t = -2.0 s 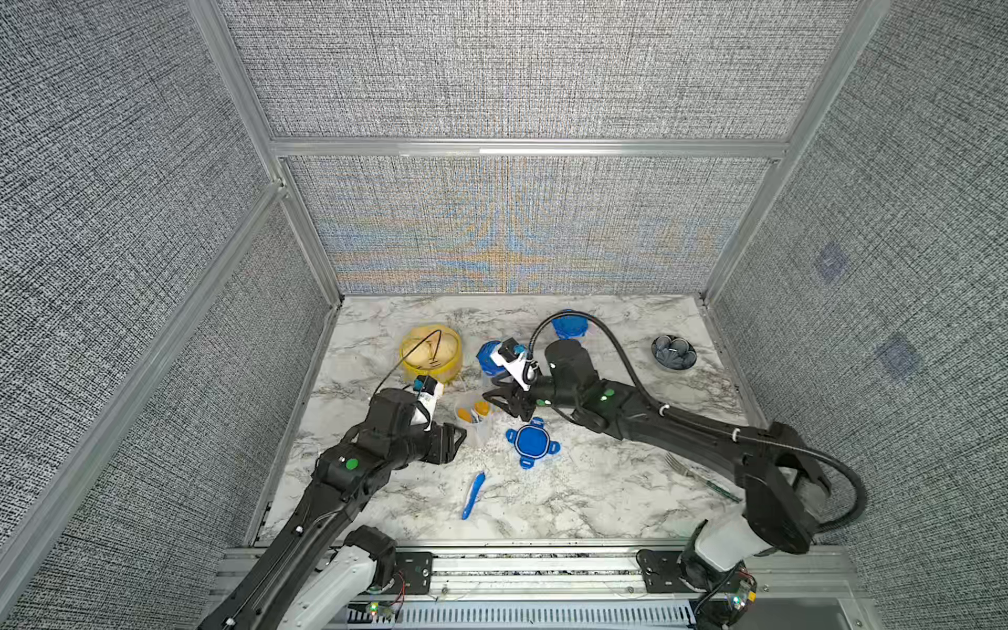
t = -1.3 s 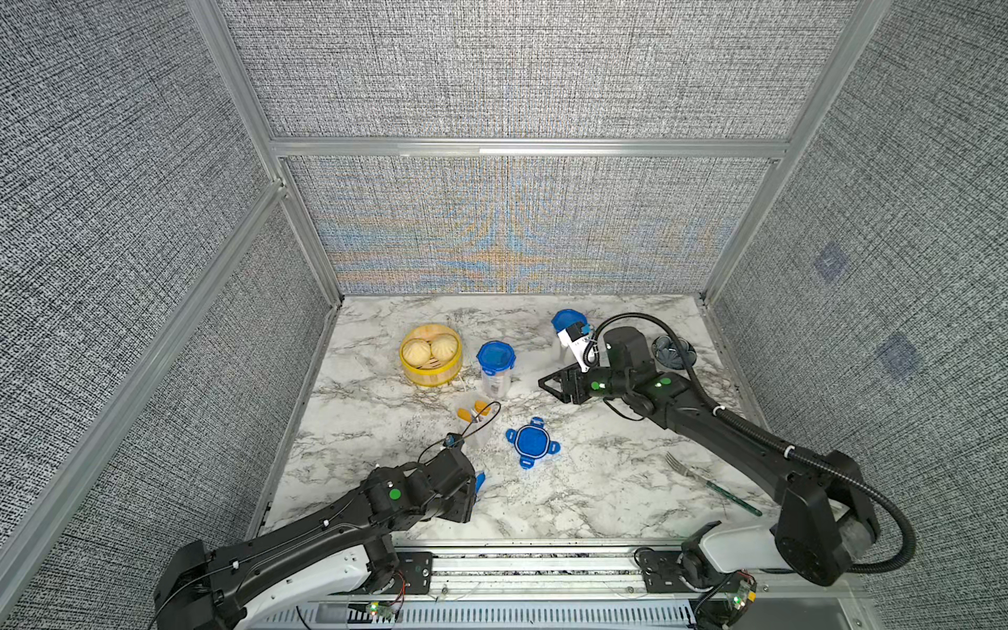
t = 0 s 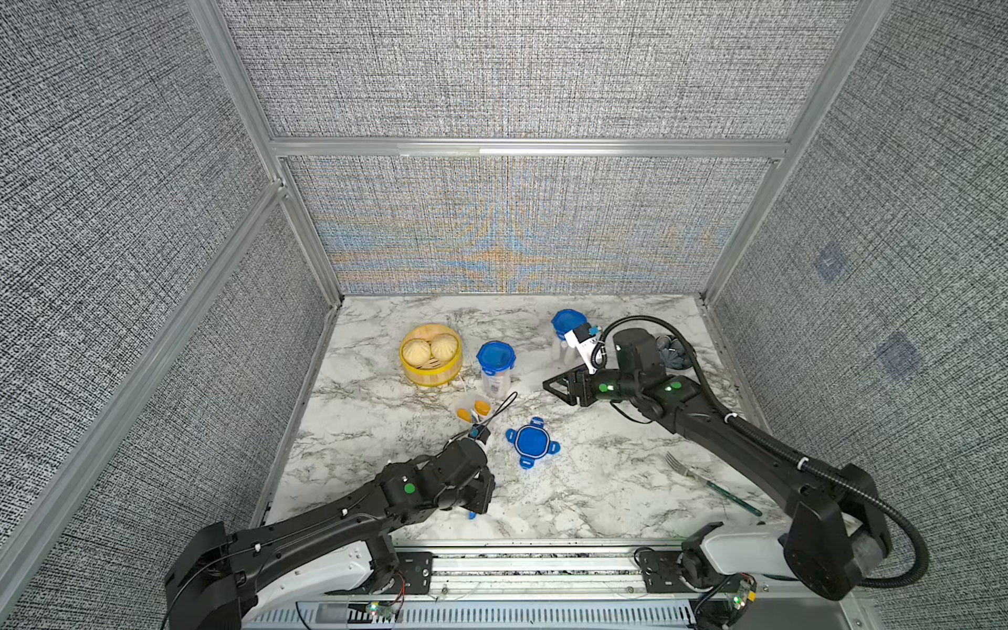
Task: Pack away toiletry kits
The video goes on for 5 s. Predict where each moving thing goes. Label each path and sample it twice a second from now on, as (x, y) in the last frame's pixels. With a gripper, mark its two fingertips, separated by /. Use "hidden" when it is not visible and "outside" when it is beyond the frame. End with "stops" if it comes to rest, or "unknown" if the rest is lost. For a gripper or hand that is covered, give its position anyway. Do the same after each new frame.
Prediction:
blue toothbrush: (479, 496) (483, 499) (491, 495) hidden hidden (490, 387) (479, 389) (475, 400) (474, 415) stops
robot's left gripper: (489, 485)/(493, 486) (460, 504)/(484, 511) (482, 502)/(490, 504) (495, 480)/(499, 482) (507, 432)/(512, 434) (479, 389)/(483, 391) (481, 389)/(485, 390) (470, 397)/(480, 400) (451, 385)/(473, 389) (455, 384)/(473, 386) (493, 396)/(514, 405)
robot's right gripper: (543, 385)/(556, 379) (545, 388)/(558, 383) (550, 389)/(562, 385) (552, 388)/(564, 384) (547, 391)/(557, 386) (533, 375)/(541, 369) (529, 373)/(537, 368) (529, 374)/(537, 369) (526, 375)/(536, 371) (536, 393)/(549, 388) (565, 444)/(576, 449)

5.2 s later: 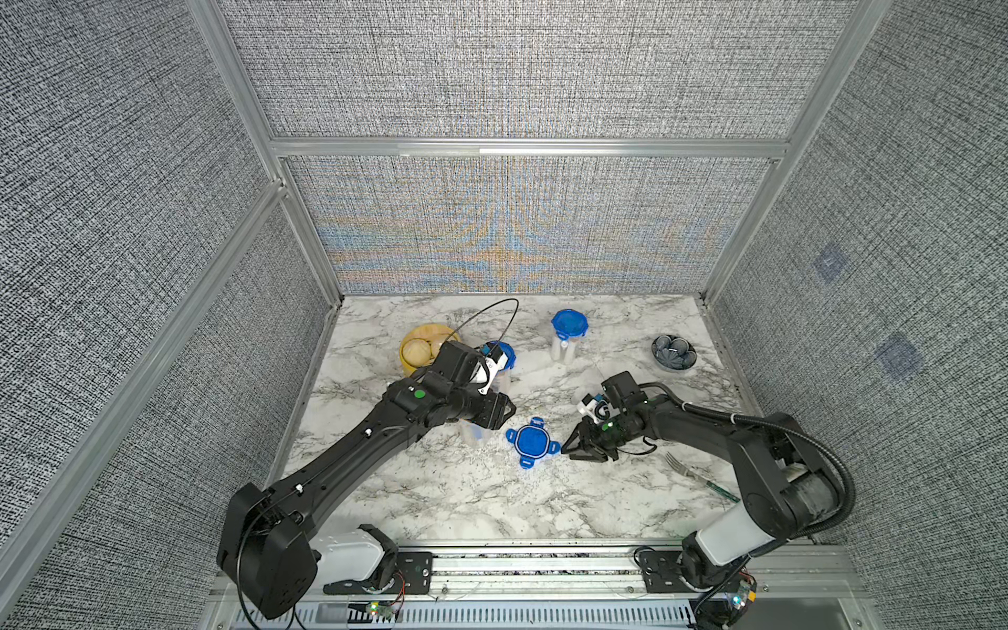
blue clip-on lid: (532, 443) (532, 443) (525, 440) (537, 423) (541, 365) (531, 353) (526, 360) (523, 357) (525, 349) (533, 347) (531, 342)
robot's left gripper: (493, 401)/(514, 410) (492, 403)/(514, 412) (495, 407)/(516, 416) (495, 398)/(515, 407) (489, 361)/(513, 378) (502, 346)/(522, 370) (498, 343)/(516, 368) (512, 362)/(514, 365) (514, 353)/(516, 357) (520, 353)/(522, 357) (481, 326)/(506, 345)
robot's right gripper: (562, 452)/(570, 457) (554, 450)/(559, 455) (547, 448)/(549, 450) (552, 432)/(552, 432) (564, 371)/(565, 371) (556, 361)/(556, 360) (552, 362)/(552, 362) (553, 359)/(553, 348) (550, 361)/(554, 336) (540, 354)/(539, 343) (543, 348)/(543, 345)

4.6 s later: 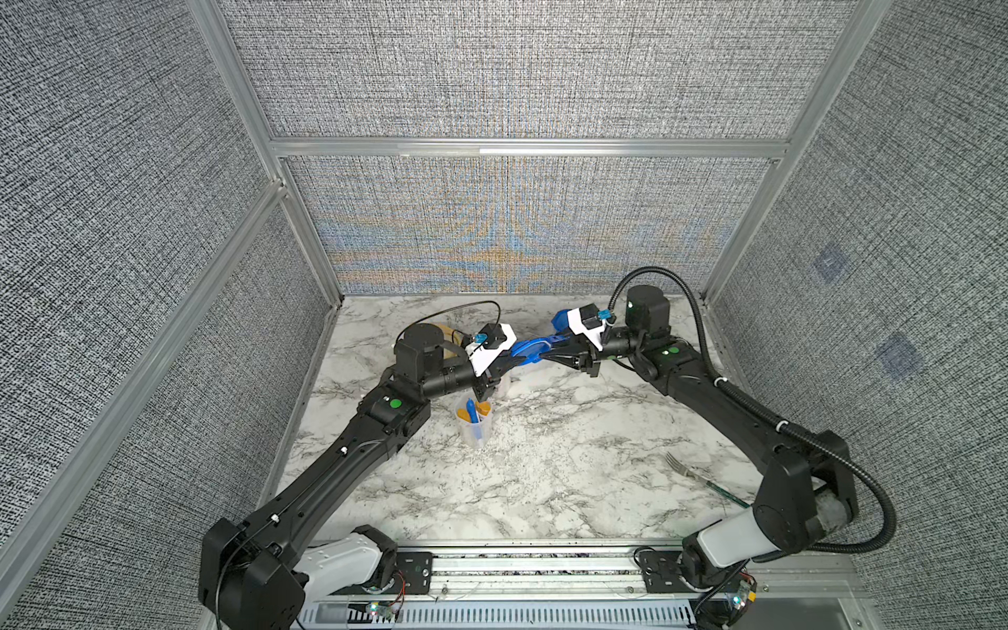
blue clip-on lid: (534, 346) (531, 342) (498, 362) (484, 380) (478, 393) (472, 400) (470, 405) stops
robot's left gripper: (521, 352)/(523, 356) (467, 326)/(495, 342) (403, 370)/(440, 364) (399, 389)/(431, 377) (411, 383)/(440, 371) (395, 389)/(426, 374) (395, 392)/(426, 376) (394, 392)/(424, 377) (397, 387)/(428, 374) (426, 375)/(459, 374) (437, 402)/(479, 416)
robot's right gripper: (539, 354)/(538, 345) (541, 348)/(541, 345) (513, 371)/(514, 368) (496, 387)/(497, 384) (489, 398)/(489, 396) (484, 405)/(485, 403) (480, 418)/(481, 411) (475, 433)/(479, 415) (491, 443)/(501, 412) (546, 414)/(571, 395) (552, 402)/(571, 400)

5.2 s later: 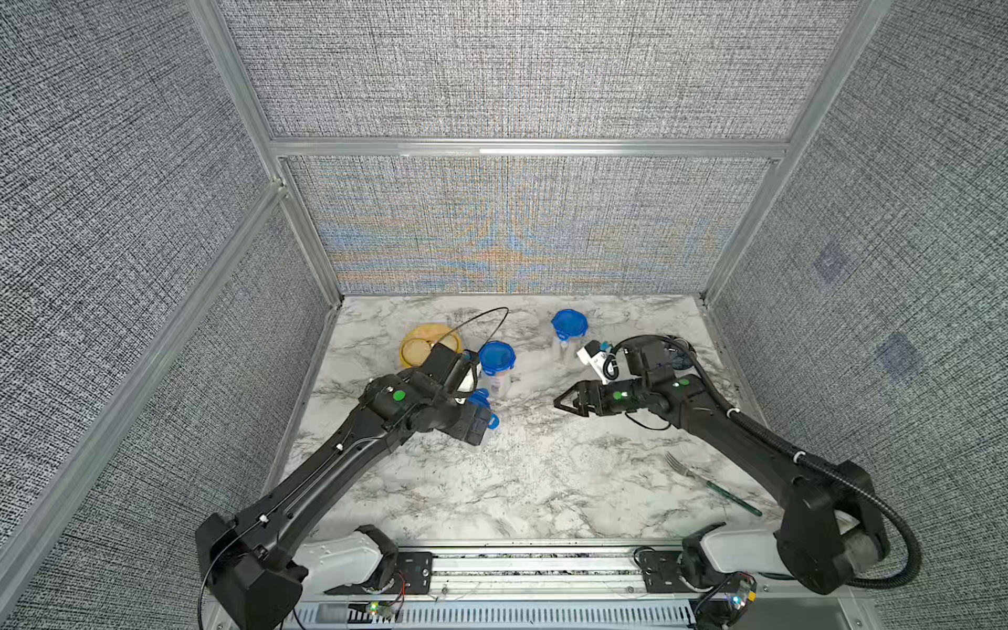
blue toothbrush: hidden (474, 424) (474, 424) (472, 426) (472, 426) (481, 426) (498, 428) (510, 429) (515, 432) stops
blue clip-on lid: (469, 413) (469, 413) (469, 413) (467, 412) (466, 411) (469, 413) (481, 417) (494, 415) (507, 413) (516, 414) (523, 415)
clear plastic container with toiletries: (473, 424) (473, 424) (473, 424) (470, 426) (471, 426) (481, 426) (498, 428) (508, 429) (513, 432) stops
robot's left gripper: (444, 406)/(485, 424) (453, 391)/(492, 411) (450, 395)/(487, 416) (450, 403)/(486, 425) (450, 402)/(480, 419) (456, 406)/(486, 423) (469, 415)/(497, 430) (489, 410)/(517, 426) (496, 411)/(524, 427) (514, 411)/(543, 426) (508, 408)/(539, 422)
robot's right gripper: (554, 404)/(572, 404) (557, 403)/(574, 404) (558, 401)/(573, 403) (557, 400)/(573, 403) (557, 400)/(573, 402) (558, 398)/(574, 401) (557, 403)/(573, 406) (537, 436)/(544, 440) (533, 443)/(538, 448) (533, 442)/(539, 448) (536, 436)/(543, 441)

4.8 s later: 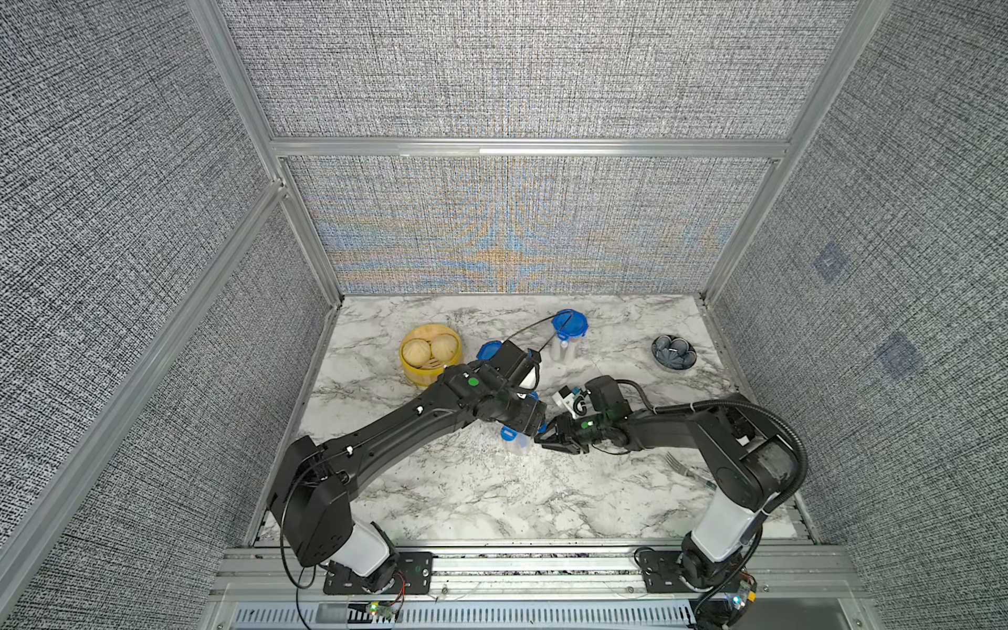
robot's left gripper: (512, 410)/(542, 423) (496, 407)/(530, 423) (482, 393)/(522, 413) (497, 386)/(539, 401) (493, 399)/(536, 408) (496, 400)/(539, 411) (497, 408)/(539, 420) (500, 408)/(537, 419) (500, 402)/(541, 417) (465, 394)/(504, 403) (470, 395)/(505, 401)
robot's right gripper: (534, 440)/(541, 445) (542, 434)/(551, 439) (555, 424)/(567, 430) (560, 416)/(574, 422) (566, 414)/(581, 421) (572, 413)/(586, 422) (572, 412)/(585, 421) (572, 412)/(586, 422) (574, 411)/(589, 418) (568, 403)/(588, 396) (542, 421)/(557, 389)

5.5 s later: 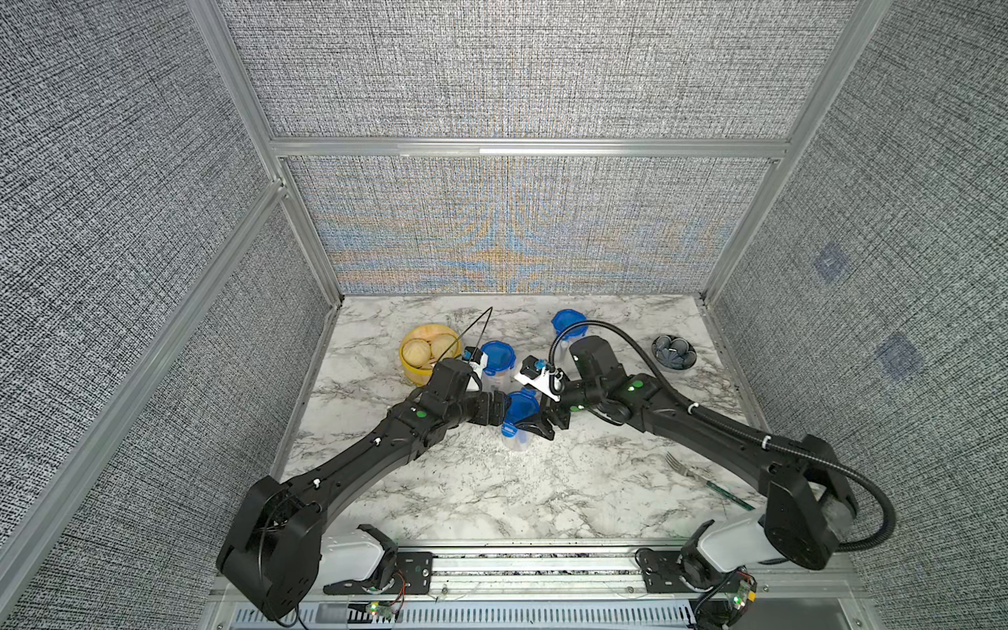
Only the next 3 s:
robot's left gripper: (477, 396)/(509, 402) (477, 395)/(509, 401) (480, 394)/(511, 399) (485, 394)/(515, 399) (485, 392)/(516, 398) (469, 369)/(507, 378) (366, 386)/(408, 377)
robot's right gripper: (516, 423)/(526, 386) (508, 424)/(526, 392) (508, 432)/(526, 401) (512, 431)/(529, 403) (533, 430)/(551, 399) (590, 374)/(621, 366) (647, 376)/(683, 383)

